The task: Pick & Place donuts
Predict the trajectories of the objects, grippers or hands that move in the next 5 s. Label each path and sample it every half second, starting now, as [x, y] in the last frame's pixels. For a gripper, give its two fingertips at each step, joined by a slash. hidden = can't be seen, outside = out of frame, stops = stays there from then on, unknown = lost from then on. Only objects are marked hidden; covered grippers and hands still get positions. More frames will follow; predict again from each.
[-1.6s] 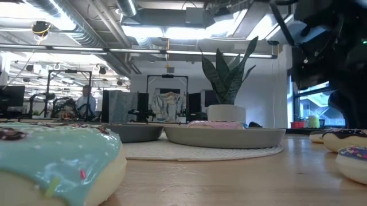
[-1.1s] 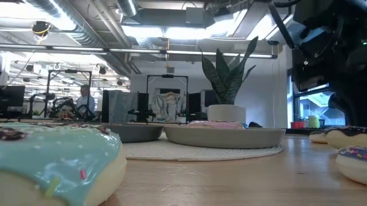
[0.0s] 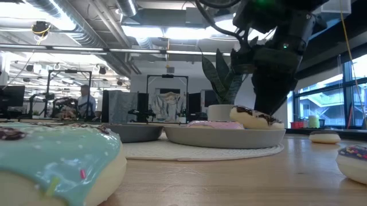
small chocolate-frosted donut: [325, 137] [325, 137] [325, 137] [325, 137] [325, 137] [325, 137] [325, 137] [325, 137] [309, 119] [283, 87] hidden
robot's right gripper: [254, 126]/[255, 127] [251, 123]/[252, 126] [252, 122]/[254, 127] [287, 98]/[287, 104] [313, 92]/[316, 93] [323, 127]/[329, 127] [322, 139]/[330, 138] [322, 139]/[326, 139] [323, 139]/[325, 139] [293, 102]/[294, 102] [218, 5]/[219, 7]

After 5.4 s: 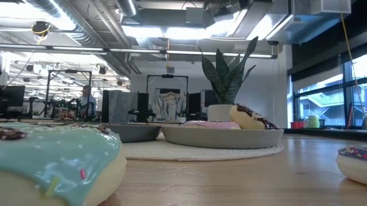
small chocolate-frosted donut: hidden hidden hidden hidden hidden hidden [134, 94] [134, 102] [133, 115] [133, 120] [133, 120]
robot's left gripper: outside outside outside outside outside [149, 19]/[149, 19] [121, 84]/[121, 84] [126, 103]/[126, 103] [127, 121]/[127, 121] [127, 121]/[130, 120] [124, 123]/[131, 119]

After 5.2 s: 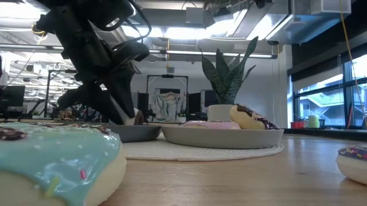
small chocolate-frosted donut: [134, 120] [141, 124] [140, 125] [140, 127] [139, 128] [139, 128] [140, 124] [142, 114] [141, 103] [139, 105] [141, 110]
robot's left gripper: [123, 124]/[133, 118] [119, 126]/[133, 117] [121, 124]/[135, 116] [122, 127]/[135, 120] [125, 130]/[134, 126] [131, 129]/[136, 127] [133, 127]/[135, 126] [139, 108]/[140, 107] [140, 98]/[139, 98] [138, 96]/[138, 97] [143, 105]/[143, 105]
robot's right gripper: outside outside outside outside outside outside outside outside outside/[224, 2] outside/[224, 2] outside/[224, 5]

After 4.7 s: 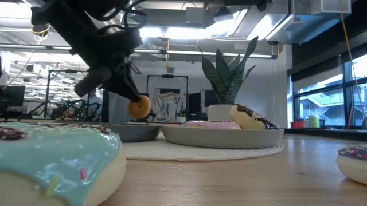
small chocolate-frosted donut: [139, 107] [143, 113] [139, 116] [136, 122] [135, 124] [135, 129] stops
robot's left gripper: [140, 100]/[140, 100] [143, 106]/[143, 106] [139, 109]/[139, 109] [136, 119]/[136, 119] [135, 120]/[134, 122] [132, 125]/[129, 130] [145, 98]/[144, 98] [144, 22]/[143, 7] [107, 79]/[96, 53] [88, 102]/[41, 78] [89, 144]/[41, 134]
robot's right gripper: outside/[224, 4] outside/[224, 5] outside/[224, 5] outside/[224, 5] outside/[224, 5] outside/[224, 5] [233, 17]/[237, 27] [236, 20]/[240, 30] [237, 21]/[240, 30] [240, 33]/[243, 40] [242, 44]/[245, 51]

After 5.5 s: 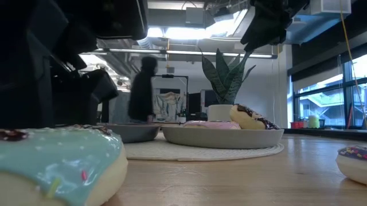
large teal-frosted donut: [50, 168] [50, 164] [92, 116] [142, 114] [192, 112] [193, 112] [198, 111] [198, 114] [195, 115] stops
robot's left gripper: [86, 168]/[48, 165] [84, 168]/[56, 168] [122, 116]/[118, 114] [189, 93]/[190, 92] [193, 113]/[194, 112] [193, 113]/[195, 112] [196, 110]/[200, 109] [197, 110]/[200, 110] [199, 94]/[204, 92] [196, 44]/[201, 35] [196, 41]/[201, 31]
robot's right gripper: [241, 44]/[245, 51] [239, 41]/[243, 49] [237, 37]/[240, 46] [240, 23]/[243, 33] [244, 12]/[247, 24] [245, 12]/[247, 24] [245, 12]/[247, 24] [245, 12]/[247, 24] [245, 13]/[247, 25] [270, 58]/[278, 62] [274, 89]/[284, 92]

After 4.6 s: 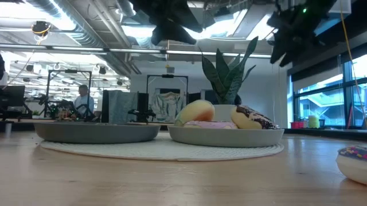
small pale donut: hidden hidden hidden hidden [280, 129] [270, 73] [228, 3] [199, 3] [190, 1] stops
robot's left gripper: [196, 42]/[201, 32] [196, 41]/[201, 31] [196, 41]/[201, 31] [195, 42]/[201, 32] [195, 42]/[201, 32] [186, 34]/[191, 22] outside [176, 3]/outside [175, 8]/outside [179, 2]/outside outside
robot's right gripper: [271, 63]/[280, 67] [271, 93]/[281, 96] [269, 122]/[279, 123] [270, 135]/[279, 135] [279, 131]/[280, 131] [269, 78]/[270, 79] outside [192, 9]/[193, 10] outside outside outside

